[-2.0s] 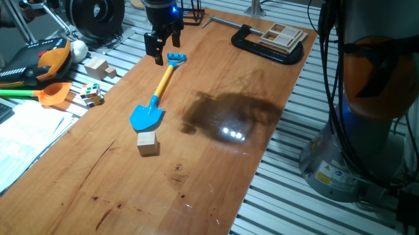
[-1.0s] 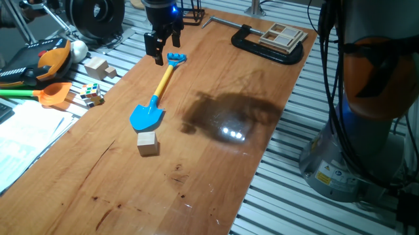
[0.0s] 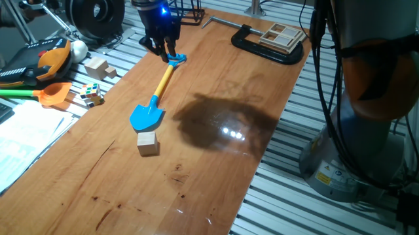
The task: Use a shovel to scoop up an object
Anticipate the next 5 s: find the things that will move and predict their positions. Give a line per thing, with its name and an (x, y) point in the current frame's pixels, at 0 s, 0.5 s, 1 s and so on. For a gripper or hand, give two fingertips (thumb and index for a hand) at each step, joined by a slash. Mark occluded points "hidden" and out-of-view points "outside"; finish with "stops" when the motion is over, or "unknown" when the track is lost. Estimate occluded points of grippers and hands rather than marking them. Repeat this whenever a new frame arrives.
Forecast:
gripper: (168, 60)/(174, 54) (171, 57)/(171, 57) (174, 55)/(174, 55) (175, 55)/(175, 55) (178, 50)/(178, 50) (180, 51)/(180, 51) (180, 52)/(180, 52) (180, 52)/(180, 52) (180, 52)/(180, 52) (178, 54)/(178, 54) (175, 62)/(175, 62)

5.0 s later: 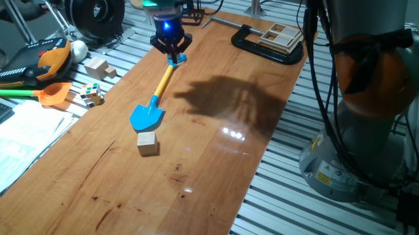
gripper: (175, 62)/(175, 62) (172, 68)/(172, 68) (170, 73)/(170, 73) (169, 76)/(169, 76) (168, 75)/(168, 75) (168, 75)/(168, 75) (168, 75)/(168, 75) (168, 75)/(168, 75) (165, 76)/(165, 76) (162, 78)/(162, 78) (161, 81)/(161, 81)

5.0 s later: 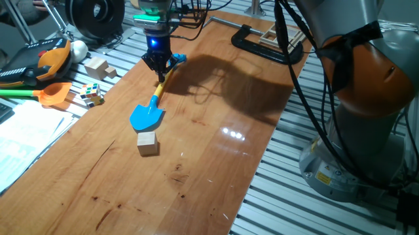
blue shovel with yellow shaft: (157, 94) (157, 94) (155, 94) (155, 94) (155, 94) (155, 94) (156, 94) (159, 91) (162, 89) (165, 87) (166, 87)
gripper: (161, 81)/(161, 81) (159, 83)/(162, 84) (157, 83)/(164, 85) (155, 83)/(163, 84) (153, 84)/(160, 86) (155, 89)/(162, 90) (157, 90)/(162, 91) (160, 86)/(164, 87) (163, 83)/(168, 84) (167, 81)/(171, 82) (168, 81)/(173, 81)

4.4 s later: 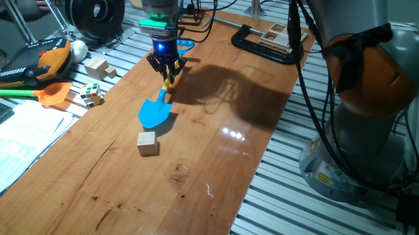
blue shovel with yellow shaft: (164, 87) (165, 87) (166, 87) (167, 87) (167, 87) (168, 87) (168, 86) (171, 86) (174, 89) (177, 91) (178, 93)
orange shovel with green shaft: (31, 93) (31, 93) (31, 93) (31, 93) (31, 93) (31, 93) (31, 93) (31, 93) (29, 92) (24, 91) (12, 102)
gripper: (166, 81)/(171, 82) (167, 81)/(172, 81) (169, 81)/(174, 82) (169, 81)/(174, 82) (169, 81)/(174, 82) (169, 81)/(174, 82) (169, 81)/(174, 82) (172, 80)/(177, 81) (175, 82)/(180, 83) (179, 86)/(184, 87) (180, 88)/(185, 89)

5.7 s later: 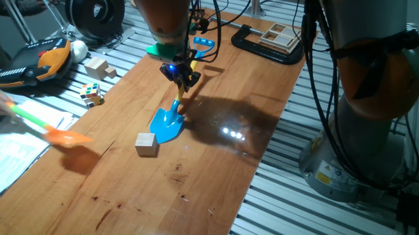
wooden cube: (146, 144) (145, 145) (145, 145) (145, 145) (147, 144) (148, 143) (149, 142) (152, 137) (156, 132) (160, 129) (161, 127)
orange shovel with green shaft: (44, 125) (75, 137) (91, 140) (98, 141) (99, 141) (101, 140) (103, 139) (102, 133) (107, 130) (110, 127) (107, 125)
human hand: (12, 104)/(12, 114) (40, 117)/(41, 126) (52, 122)/(53, 130) (57, 125)/(58, 133) (58, 126)/(59, 133) (59, 126)/(61, 133) (62, 127)/(63, 134) (62, 125)/(64, 131) (65, 123)/(67, 129) (66, 120)/(68, 126) (63, 119)/(66, 125)

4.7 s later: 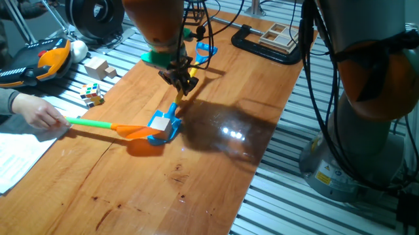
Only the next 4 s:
wooden cube: (161, 128) (162, 126) (168, 123) (174, 119) (180, 117) (186, 114) (192, 112) (199, 111) (204, 110)
orange shovel with green shaft: (109, 126) (105, 124) (95, 131) (86, 138) (80, 142) stops
human hand: (65, 119)/(68, 125) (62, 118)/(65, 124) (43, 112)/(44, 119) (23, 105)/(23, 114) (11, 101)/(10, 112) outside outside outside outside
gripper: (180, 92)/(185, 94) (180, 92)/(185, 94) (179, 90)/(184, 90) (178, 88)/(184, 88) (176, 84)/(181, 83) (174, 85)/(180, 83) (173, 86)/(178, 84) stops

